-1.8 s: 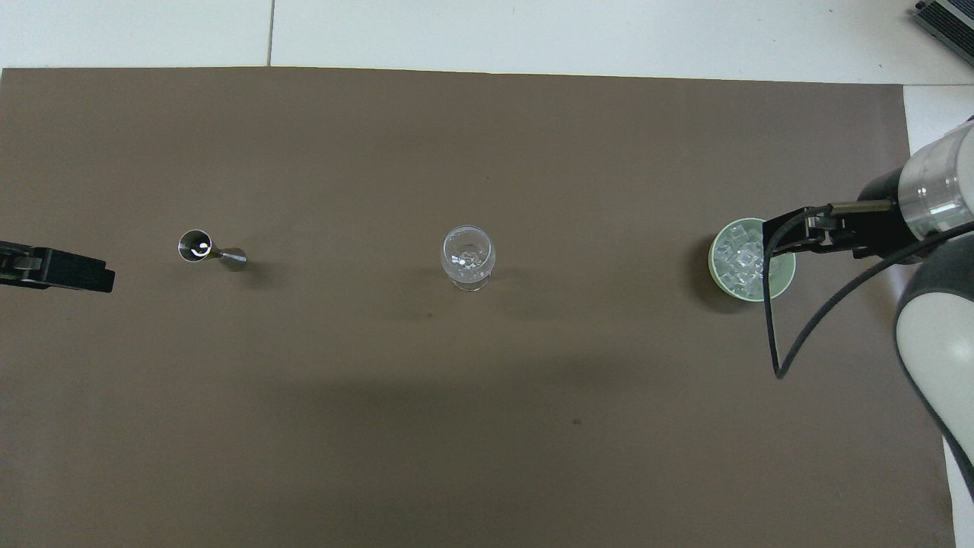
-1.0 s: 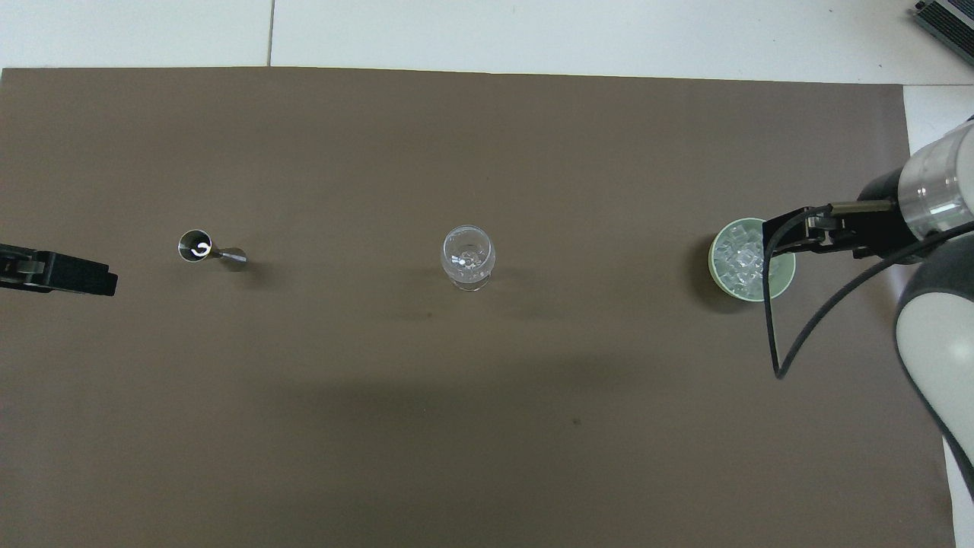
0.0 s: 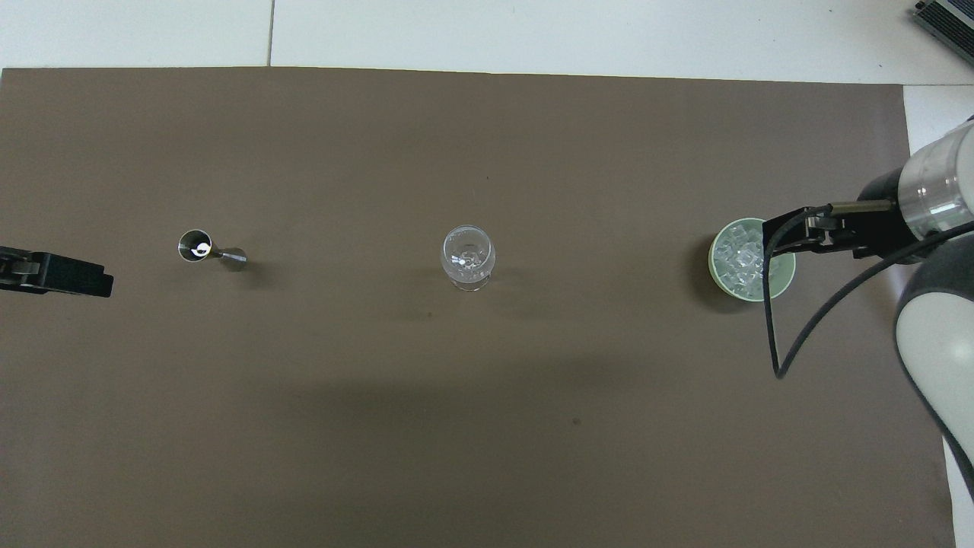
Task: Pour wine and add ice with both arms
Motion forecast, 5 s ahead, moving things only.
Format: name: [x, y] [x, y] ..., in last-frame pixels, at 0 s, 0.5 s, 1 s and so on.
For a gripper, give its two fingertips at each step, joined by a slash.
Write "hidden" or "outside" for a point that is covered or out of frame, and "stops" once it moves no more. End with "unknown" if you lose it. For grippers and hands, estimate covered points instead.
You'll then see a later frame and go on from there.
robot's left gripper: [103, 285]/[18, 278] [106, 292]/[20, 294] [93, 296]/[13, 313] [70, 302]/[0, 343] [79, 299]/[32, 360] [98, 283]/[78, 350] [116, 271]/[116, 337] [118, 262]/[132, 320] [141, 263]/[162, 314] [161, 252]/[191, 297] [185, 242]/[218, 284]

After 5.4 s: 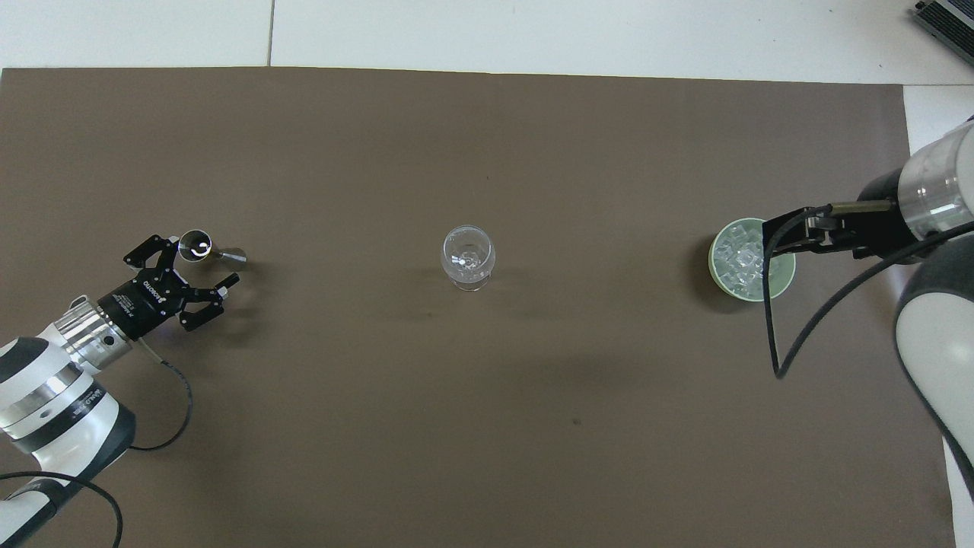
steel jigger: [212, 251] [212, 251] [212, 251] [212, 251] [212, 251] [211, 248] [210, 243] [215, 224] [238, 206] [276, 196] [323, 196]
robot's left gripper: [198, 234]/[235, 272] [201, 232]/[236, 269] [209, 234]/[235, 261] [209, 236]/[231, 258] [213, 238]/[229, 254] [217, 241]/[225, 250] [215, 234]/[224, 243] [222, 215]/[231, 223] [245, 197]/[254, 207] [283, 188]/[293, 197] [327, 189]/[338, 199]

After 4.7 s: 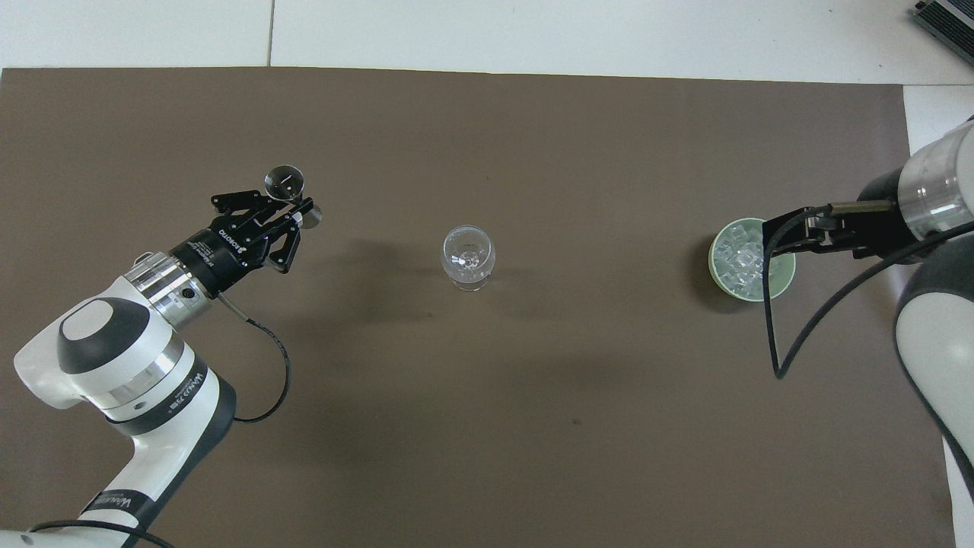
steel jigger: [292, 195] [340, 197] [381, 205] [404, 219] [408, 225] [420, 227] [421, 223] [424, 223] stops
robot's left gripper: [298, 189]/[309, 198] [344, 190]/[355, 200] [383, 196]/[394, 207] [405, 211]/[416, 223] [406, 213]/[417, 225] [418, 211]/[427, 224] [416, 204]/[425, 217] [417, 204]/[425, 217] [417, 206]/[424, 220] [430, 214]/[435, 227] [423, 211]/[427, 224]

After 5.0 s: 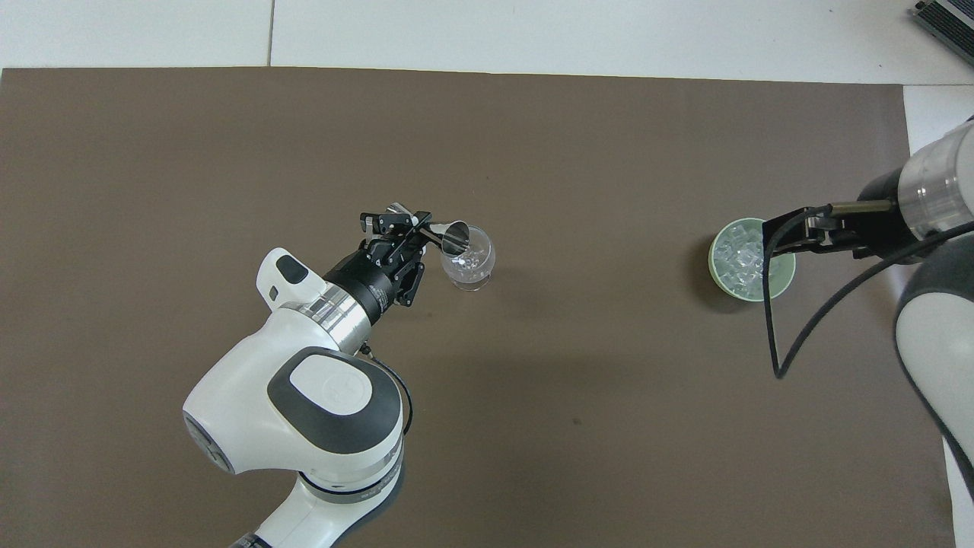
steel jigger: [429, 228] [428, 226] [426, 224] [421, 222] [420, 215] [419, 210] stops
robot's left gripper: [424, 212]/[428, 225] [420, 207]/[423, 220] [423, 207]/[425, 219] [419, 205]/[421, 217] [417, 195]/[419, 208] stops

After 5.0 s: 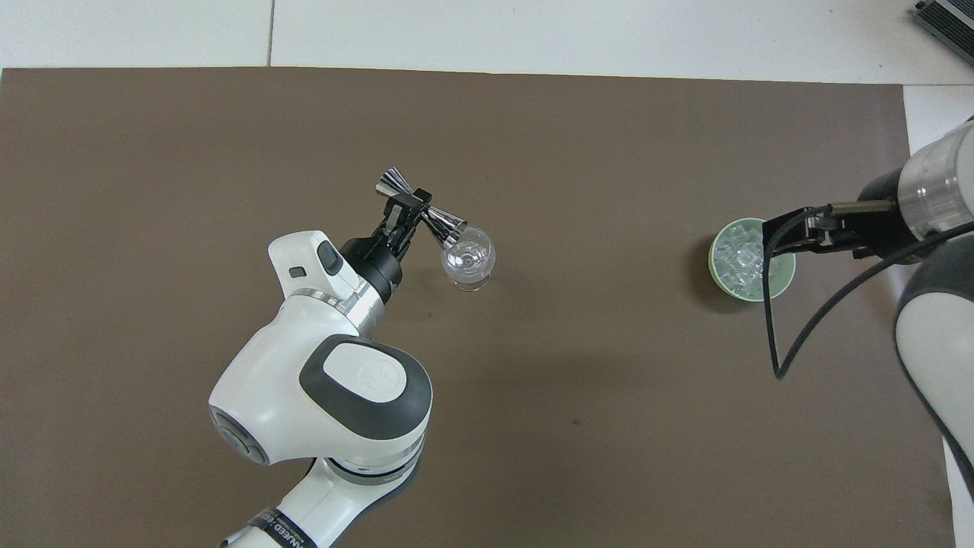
steel jigger: [422, 207] [423, 205] [423, 204] [424, 203] [425, 202] [427, 204] [418, 189] [395, 171] [353, 150] [309, 146] [265, 163]
robot's left gripper: [424, 191]/[420, 202] [425, 190]/[421, 201] [426, 188]/[422, 199] [427, 189]/[422, 199] [427, 189]/[422, 199] [430, 191]/[425, 201] [422, 178]/[422, 191] [385, 152]/[391, 166] [349, 132]/[359, 146] [307, 134]/[318, 148] [274, 154]/[285, 166]

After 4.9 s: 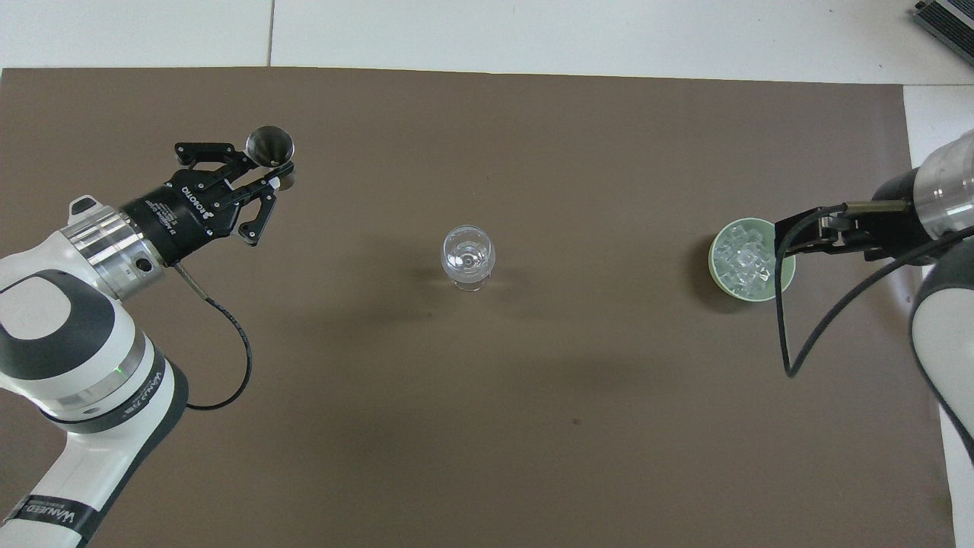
steel jigger: [272, 155] [237, 195] [206, 233] [188, 250] [186, 250] [194, 251] [201, 250] [206, 252] [206, 257] stops
robot's left gripper: [277, 148]/[288, 161] [251, 184]/[260, 197] [218, 234]/[223, 248] [198, 250]/[203, 262] [199, 243]/[204, 253] [204, 244]/[210, 254] [211, 242]/[218, 252] [216, 246]/[222, 255] [216, 245]/[224, 257] [208, 239]/[226, 265] [181, 236]/[203, 284]
robot's right gripper: [866, 250]/[782, 248] [866, 250]/[783, 248] [871, 250]/[787, 247] [863, 229]/[785, 224] [824, 236]/[758, 230] [790, 255]/[731, 251] [785, 250]/[730, 248] [775, 254]/[726, 252] [764, 262]/[727, 261] [751, 262]/[737, 261] [753, 260]/[739, 259]

